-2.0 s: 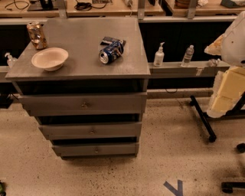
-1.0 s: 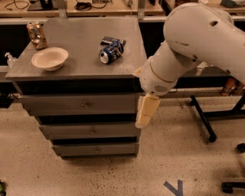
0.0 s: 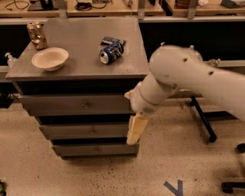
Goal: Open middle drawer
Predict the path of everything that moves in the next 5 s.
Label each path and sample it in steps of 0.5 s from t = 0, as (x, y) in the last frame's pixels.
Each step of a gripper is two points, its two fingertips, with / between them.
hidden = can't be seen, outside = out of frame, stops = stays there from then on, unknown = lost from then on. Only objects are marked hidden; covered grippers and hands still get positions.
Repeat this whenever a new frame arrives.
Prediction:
robot gripper: (125, 95)/(131, 143) (115, 111)/(122, 157) (111, 121)/(118, 164) (110, 128)/(117, 167) (109, 134)/(116, 171) (109, 131)/(116, 168) (108, 124)/(115, 160) (108, 118)/(115, 151) (107, 118)/(113, 145) (107, 120)/(112, 144) (107, 120)/(113, 147)

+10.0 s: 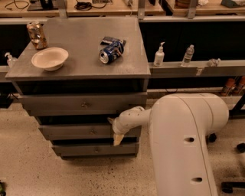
grey wooden drawer with knob: (91, 127) (91, 127) (91, 127) (91, 127) (91, 127) (91, 127) (91, 127) (91, 127) (91, 128) (91, 131) (90, 133)
robot gripper: (108, 118)/(116, 145) (109, 121)/(116, 144) (111, 122)/(118, 145) (113, 126)/(118, 147) (115, 132)/(119, 151) (114, 125)/(120, 151) (110, 117)/(120, 149) (111, 120)/(118, 145) (111, 122)/(116, 140) (113, 126)/(117, 143) (115, 130)/(119, 146)

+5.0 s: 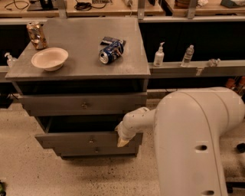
robot gripper: (115, 130)/(119, 146) (115, 134)/(118, 151) (115, 137)/(117, 154) (115, 136)/(119, 158) (115, 136)/(120, 162) (115, 133)/(121, 164) (116, 126)/(123, 162) (117, 122)/(124, 154) (116, 123)/(120, 143) (118, 127)/(120, 134) (120, 127)/(121, 130)

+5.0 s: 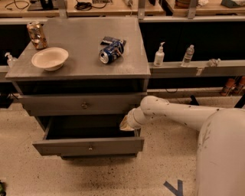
robot gripper: (120, 127)/(121, 130) (118, 129)/(120, 132) (116, 132)/(118, 135) (116, 135)/(117, 137) (116, 137)/(117, 140) (115, 139)/(116, 141) (115, 140)/(116, 142) (115, 138)/(116, 140) (115, 134)/(116, 136) (113, 131)/(115, 133) (113, 135)/(114, 137)

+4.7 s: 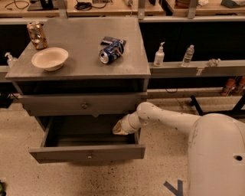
grey wooden drawer with knob: (89, 142) (89, 142) (89, 143) (89, 144) (89, 145) (89, 145) (89, 145) (89, 145) (89, 146) (88, 148) (88, 149)
robot gripper: (113, 131)/(114, 133) (112, 137)/(114, 139) (112, 142)/(113, 144) (113, 145)/(114, 148) (115, 146)/(116, 149) (116, 146)/(117, 148) (113, 141)/(114, 144) (109, 139)/(111, 141) (107, 144)/(109, 146) (106, 151)/(108, 153) (107, 154)/(108, 156)

